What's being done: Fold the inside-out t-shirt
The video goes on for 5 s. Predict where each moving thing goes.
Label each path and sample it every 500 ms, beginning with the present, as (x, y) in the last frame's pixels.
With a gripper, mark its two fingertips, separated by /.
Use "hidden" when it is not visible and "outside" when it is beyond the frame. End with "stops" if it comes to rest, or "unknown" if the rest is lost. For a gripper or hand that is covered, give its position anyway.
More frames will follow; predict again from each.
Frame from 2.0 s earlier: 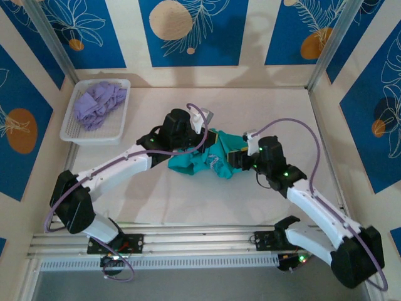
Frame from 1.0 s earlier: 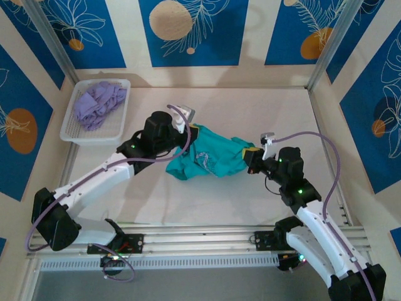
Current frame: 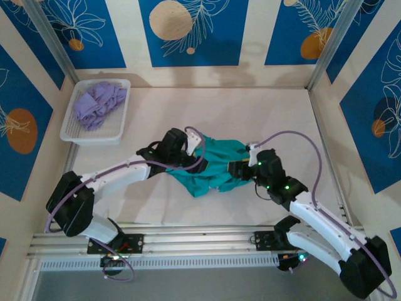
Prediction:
teal t-shirt: (209, 164) (210, 164) (215, 165) (214, 165) (213, 164) (216, 164) (220, 162) (224, 161) (217, 170) (212, 174) (211, 171)
robot's left gripper: (195, 155)/(206, 163) (207, 167)/(209, 170) (207, 143)/(207, 143) (206, 146)/(206, 146) (194, 136)/(196, 137) (181, 143)/(193, 150) (195, 150)/(205, 156) (206, 147)/(206, 147) (202, 151)/(202, 151) (201, 153)/(201, 153) (187, 137)/(187, 137)
robot's right gripper: (230, 162)/(242, 160) (232, 167)/(241, 166) (236, 148)/(246, 146) (210, 162)/(223, 150) (218, 147)/(218, 147) (219, 142)/(219, 142) (223, 141)/(223, 141) (236, 141)/(237, 141) (224, 154)/(231, 147) (215, 150)/(226, 138) (212, 141)/(213, 141)

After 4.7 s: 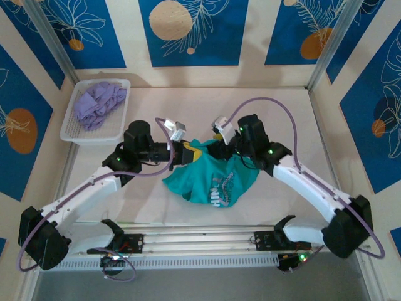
robot's left gripper: (201, 152)/(201, 152) (185, 133)/(186, 133) (173, 135)/(184, 141) (199, 141)/(204, 144) (207, 138)/(209, 139) (206, 135)/(206, 135) (200, 139)/(200, 139) (199, 138)/(199, 138) (195, 136)/(195, 136) (172, 133)/(179, 136) (191, 138)/(195, 141)
robot's right gripper: (207, 145)/(214, 137) (210, 141)/(211, 140) (210, 137)/(210, 137) (211, 137)/(211, 137) (212, 138)/(212, 138) (219, 136)/(219, 136) (219, 135)/(223, 134) (213, 145)/(222, 136) (206, 140)/(206, 139) (203, 134)/(203, 134) (202, 134)/(202, 134)

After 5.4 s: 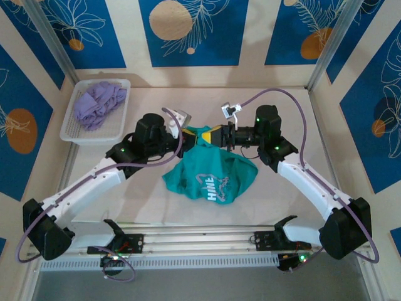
robot's left gripper: (194, 135)/(196, 136) (193, 129)/(193, 129) (194, 130)/(194, 130) (194, 130)/(194, 130) (194, 131)/(194, 131) (186, 130)/(186, 130) (178, 132)/(185, 136) (185, 139)/(195, 146) (186, 138)/(196, 146) (200, 140)/(203, 142) (198, 148)/(198, 148)
robot's right gripper: (203, 135)/(203, 135) (206, 131)/(207, 129) (210, 141)/(215, 134) (197, 145)/(200, 141) (195, 139)/(195, 138) (206, 135)/(206, 134) (205, 133)/(205, 132) (206, 134)/(206, 133) (213, 137)/(213, 137) (213, 139)/(213, 139) (217, 136)/(217, 136)

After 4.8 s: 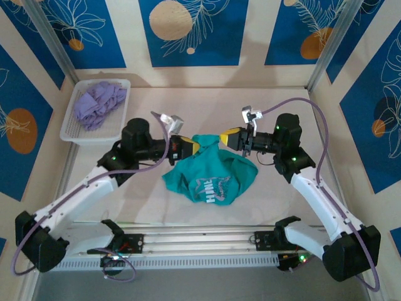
robot's left gripper: (199, 145)/(199, 145) (199, 148)/(199, 148) (196, 144)/(196, 144) (196, 145)/(196, 145) (193, 143)/(197, 147) (194, 146)/(199, 152) (195, 146)/(195, 146) (183, 143)/(184, 143) (200, 147)/(204, 152) (204, 149)/(204, 149) (193, 144)/(193, 144)
robot's right gripper: (220, 136)/(220, 136) (216, 140)/(219, 138) (208, 157)/(210, 150) (201, 151)/(203, 147) (206, 147)/(206, 147) (208, 144)/(208, 144) (215, 139)/(215, 138) (214, 141)/(214, 140) (206, 144)/(206, 143) stops

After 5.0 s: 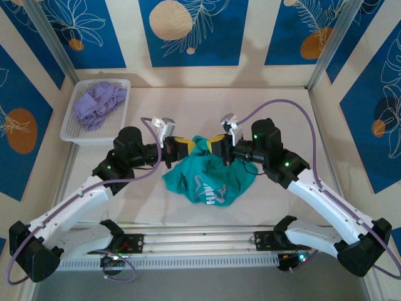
robot's left gripper: (193, 144)/(193, 144) (191, 146)/(191, 146) (191, 147)/(191, 147) (191, 147)/(191, 147) (183, 144)/(183, 144) (183, 144)/(189, 149) (186, 144)/(198, 156) (186, 143)/(197, 152) (182, 141)/(191, 147) (186, 141)/(186, 141) (184, 145)/(188, 147)
robot's right gripper: (208, 142)/(208, 142) (199, 148)/(199, 147) (207, 147)/(211, 142) (206, 148)/(210, 144) (214, 142)/(214, 142) (210, 141)/(211, 141) (208, 140)/(209, 140) (208, 140)/(208, 139) (208, 140)/(208, 140) (215, 142)/(215, 141) (214, 142)/(214, 142)

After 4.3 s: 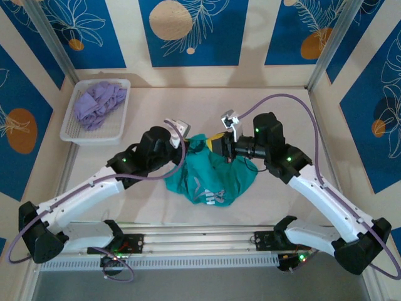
robot's left gripper: (187, 141)/(187, 141) (182, 143)/(186, 145) (187, 148)/(187, 148) (180, 141)/(180, 141) (182, 147)/(184, 149) (184, 149)/(191, 158) (209, 166)/(212, 181) (212, 163)/(213, 166) (187, 147)/(187, 147) (188, 149)/(188, 149) (192, 153)/(192, 153)
robot's right gripper: (208, 141)/(208, 141) (214, 142)/(215, 142) (218, 139)/(219, 138) (225, 136)/(225, 136) (222, 134)/(222, 134) (225, 132)/(225, 132) (221, 134)/(222, 133) (221, 134)/(222, 133) (221, 135)/(222, 134) (221, 140)/(221, 140) (219, 142)/(225, 140)

